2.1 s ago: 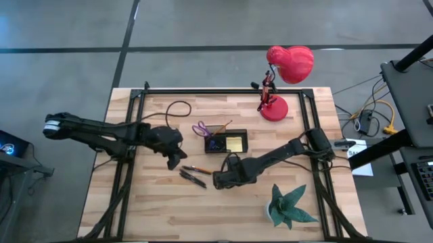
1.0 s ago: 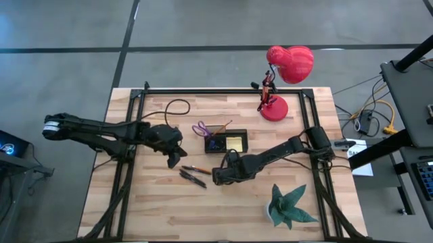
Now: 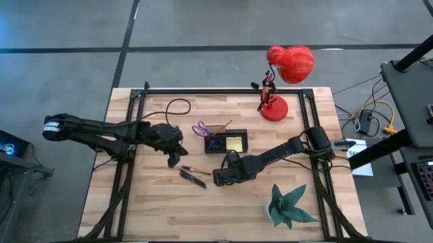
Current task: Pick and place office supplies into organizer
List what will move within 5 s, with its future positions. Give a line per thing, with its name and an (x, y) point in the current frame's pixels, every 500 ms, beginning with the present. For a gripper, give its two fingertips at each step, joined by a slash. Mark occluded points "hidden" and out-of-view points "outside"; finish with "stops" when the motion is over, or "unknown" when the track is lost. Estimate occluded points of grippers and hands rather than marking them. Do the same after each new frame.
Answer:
orange pencil: (199, 170) (199, 170) (199, 170) (199, 170) (199, 170) (199, 170) (199, 170) (199, 170) (197, 166) (199, 142) (203, 126)
robot's left gripper: (187, 152)/(187, 152) (186, 155)/(186, 156) (186, 160)/(184, 167) (191, 165)/(188, 172) (192, 167)/(190, 173) (192, 168)/(191, 171) (193, 167)/(192, 171) (193, 168)/(193, 168) (191, 164)/(191, 164) (184, 130)/(184, 131) (186, 118)/(185, 118)
robot's right gripper: (229, 176)/(229, 176) (229, 176)/(229, 176) (228, 176)/(228, 176) (228, 176)/(228, 176) (228, 176)/(228, 176) (228, 176)/(228, 176) (228, 176)/(228, 176) (228, 176)/(228, 176) (231, 167)/(231, 167) (238, 146)/(238, 146) (239, 145)/(239, 145)

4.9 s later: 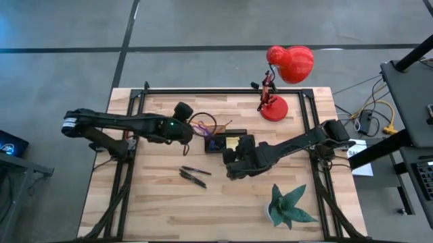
orange pencil: (200, 125) (209, 131) (212, 131) stops
robot's left gripper: (184, 117)/(184, 118) (190, 119)/(190, 119) (195, 120)/(194, 121) (197, 108)/(196, 109) (183, 113)/(183, 115) (184, 125)/(185, 127) (184, 127)/(185, 128) (189, 125)/(190, 127) stops

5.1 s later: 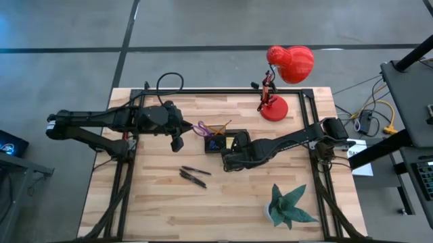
robot's left gripper: (191, 124)/(192, 125) (193, 122)/(194, 124) (184, 133)/(185, 135) (185, 152)/(185, 152) (182, 155)/(183, 156) (182, 160)/(182, 161) stops
robot's right gripper: (238, 147)/(238, 147) (232, 158)/(232, 158) (224, 166)/(224, 166) (214, 173)/(214, 173) (211, 174)/(211, 174) (211, 173)/(211, 173) (209, 175)/(209, 175) (210, 175)/(210, 175) (206, 169)/(206, 169) (211, 165)/(211, 165) (211, 168)/(211, 168)

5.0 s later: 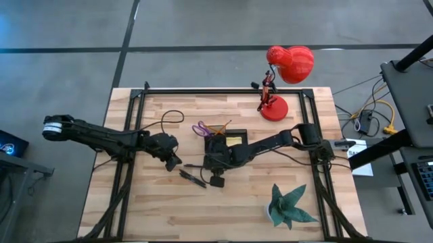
robot's left gripper: (182, 161)/(182, 162) (182, 161)/(182, 162) (182, 161)/(182, 162) (182, 161)/(182, 162) (182, 161)/(182, 162) (182, 161)/(182, 162) (183, 161)/(183, 161) (184, 159)/(184, 160) (185, 153)/(185, 157) (187, 153)/(188, 159) (187, 157)/(186, 164)

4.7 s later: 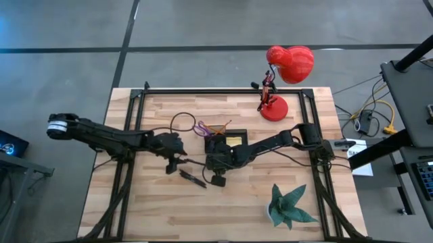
black pen: (198, 163) (198, 163) (198, 163) (198, 162) (200, 149) (207, 130) (218, 136) hidden (214, 134) stops
robot's left gripper: (187, 154)/(187, 161) (189, 158)/(189, 164) (191, 159)/(191, 163) (191, 160)/(191, 161) (190, 149)/(190, 150) (190, 124)/(190, 125) (201, 124)/(201, 125) (208, 124)/(206, 126) (200, 117)/(198, 123) (179, 147)/(179, 151) (177, 163)/(176, 166)
robot's right gripper: (214, 168)/(214, 167) (214, 168)/(214, 167) (214, 168)/(214, 167) (214, 167)/(214, 167) (213, 149)/(214, 149) (231, 124)/(232, 124) (233, 126)/(233, 126) (234, 128)/(234, 128) (234, 132)/(234, 132) (218, 166)/(218, 166) (209, 174)/(209, 173)

